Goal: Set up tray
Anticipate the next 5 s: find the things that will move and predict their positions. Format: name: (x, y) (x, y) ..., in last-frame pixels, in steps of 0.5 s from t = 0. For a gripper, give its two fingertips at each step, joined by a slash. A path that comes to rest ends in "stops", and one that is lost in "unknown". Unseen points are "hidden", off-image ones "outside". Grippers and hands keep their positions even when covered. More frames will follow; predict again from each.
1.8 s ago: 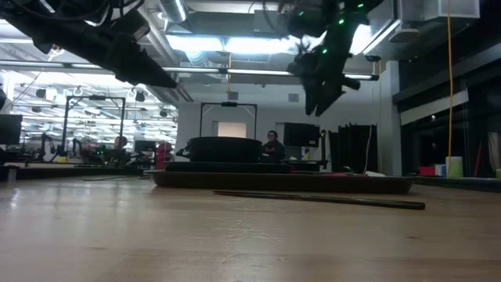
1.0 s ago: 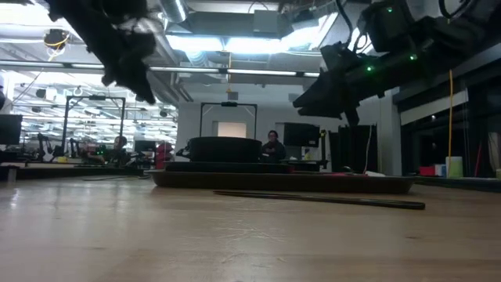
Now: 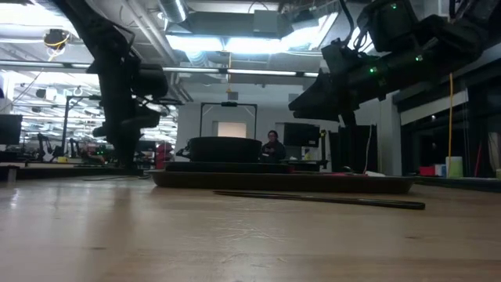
metal spoon: (117, 178) (117, 178) (117, 178) (117, 178) (118, 177) (119, 177) (119, 177) (119, 177) (128, 165) (144, 144) (174, 90)
robot's left gripper: (129, 167)/(129, 167) (129, 169)/(130, 169) (127, 169)/(131, 169) (131, 172)/(135, 172) (127, 175)/(131, 176) (131, 166)/(135, 167) (130, 171)/(134, 172) (127, 175)/(131, 176) (127, 176)/(127, 177) (138, 160)/(138, 160) (182, 83)/(182, 83)
robot's right gripper: (288, 108)/(293, 115) (288, 108)/(293, 115) (289, 108)/(293, 115) (289, 108)/(293, 115) (289, 108)/(293, 115) (289, 108)/(293, 115) (289, 108)/(293, 115) (288, 108)/(293, 115) (288, 108)/(293, 115) (288, 108)/(293, 115) (286, 91)/(291, 97)

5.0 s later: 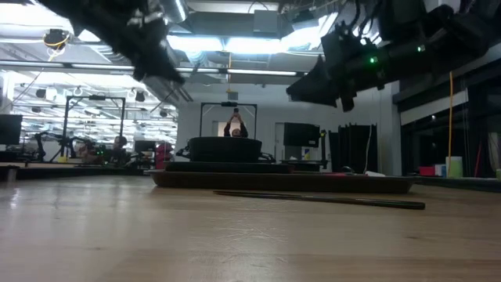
metal spoon: (174, 90) (219, 31) (237, 33) (243, 42) (243, 42) (243, 41) (244, 39) (250, 38) (265, 58) (285, 91) (304, 115)
robot's left gripper: (182, 83)/(182, 83) (217, 32)/(217, 32) (242, 28)/(242, 28) (248, 29)/(248, 29) (248, 28)/(248, 28) (247, 28)/(248, 28) (239, 22)/(241, 19) (213, 18)/(214, 14) (184, 45)/(184, 42) (182, 54)/(182, 52) (181, 58)/(181, 56)
robot's right gripper: (286, 91)/(291, 97) (250, 53)/(258, 55) (235, 37)/(246, 39) (238, 39)/(249, 41) (241, 37)/(248, 38) (243, 35)/(244, 35) (243, 33)/(243, 33) (248, 27)/(248, 27) (262, 56)/(263, 56) (281, 93)/(282, 93) (304, 118)/(304, 118)

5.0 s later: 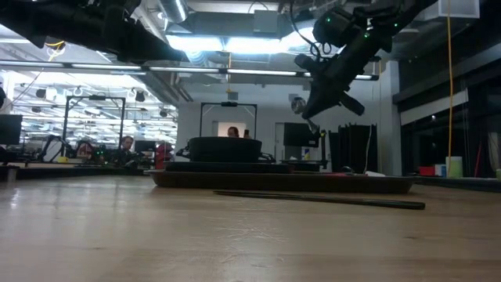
metal spoon: (304, 115) (308, 133) (312, 161) (312, 164) (312, 170) (312, 174) hidden hidden hidden hidden hidden
robot's right gripper: (304, 118)/(304, 118) (308, 136)/(308, 136) (310, 161)/(310, 161) (311, 167)/(311, 167) (310, 173)/(311, 174) (310, 175)/(310, 175) (311, 175)/(311, 176) (311, 176)/(315, 178) (309, 170)/(312, 172) (323, 130)/(326, 132) (314, 90)/(316, 91)

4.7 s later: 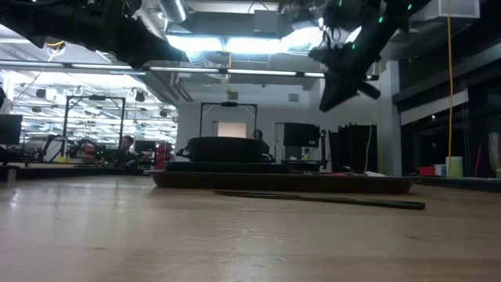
robot's left gripper: (181, 57)/(181, 55) (178, 61)/(176, 58) (173, 68)/(169, 63) (202, 91)/(199, 87) (231, 98)/(227, 95) (232, 121)/(228, 119) (219, 133)/(215, 131) (215, 138)/(211, 137) stops
robot's right gripper: (320, 111)/(323, 112) (318, 74)/(320, 76) (328, 72)/(330, 74) (356, 74)/(356, 75) (415, 98)/(415, 98) (423, 131)/(422, 131) (428, 189)/(428, 189) (421, 191)/(421, 191) (422, 200)/(422, 200) stops

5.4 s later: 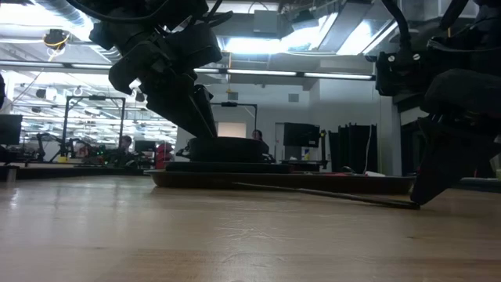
metal table knife: (325, 194) (328, 193) (329, 192) (329, 192) (329, 192) (329, 192) (329, 192) (323, 192) (318, 191) (306, 190) (297, 169)
robot's left gripper: (214, 139)/(209, 139) (216, 139)/(209, 138) (234, 124)/(224, 125) (259, 160)/(245, 168) (263, 160)/(250, 167) (260, 176)/(247, 184) (257, 184)/(244, 192) (252, 187)/(246, 190) (250, 188)/(244, 191) (232, 182)/(227, 184) (227, 142)/(221, 143)
robot's right gripper: (421, 210)/(421, 210) (425, 214)/(425, 214) (427, 215)/(427, 215) (428, 216)/(428, 216) (427, 216)/(427, 216) (427, 215)/(427, 215) (426, 215)/(426, 215) (426, 215)/(426, 215) (421, 213)/(421, 212) (409, 173)/(409, 173) (364, 116)/(365, 118)

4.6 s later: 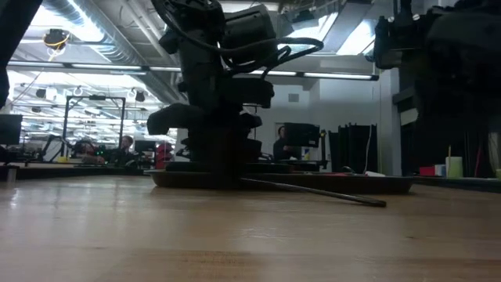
metal table knife: (304, 190) (296, 166) (288, 143) (284, 132) (281, 134) (279, 135) stops
robot's left gripper: (231, 182)/(225, 184) (226, 136)/(221, 138) (220, 127)/(215, 129) (218, 126)/(213, 128) stops
robot's right gripper: (407, 170)/(407, 170) (355, 104)/(355, 106) (310, 71)/(311, 72) (298, 83)/(298, 83) (295, 89)/(296, 91) (290, 104)/(295, 105) (274, 132)/(280, 128) (267, 140)/(273, 137) (261, 139)/(265, 136) stops

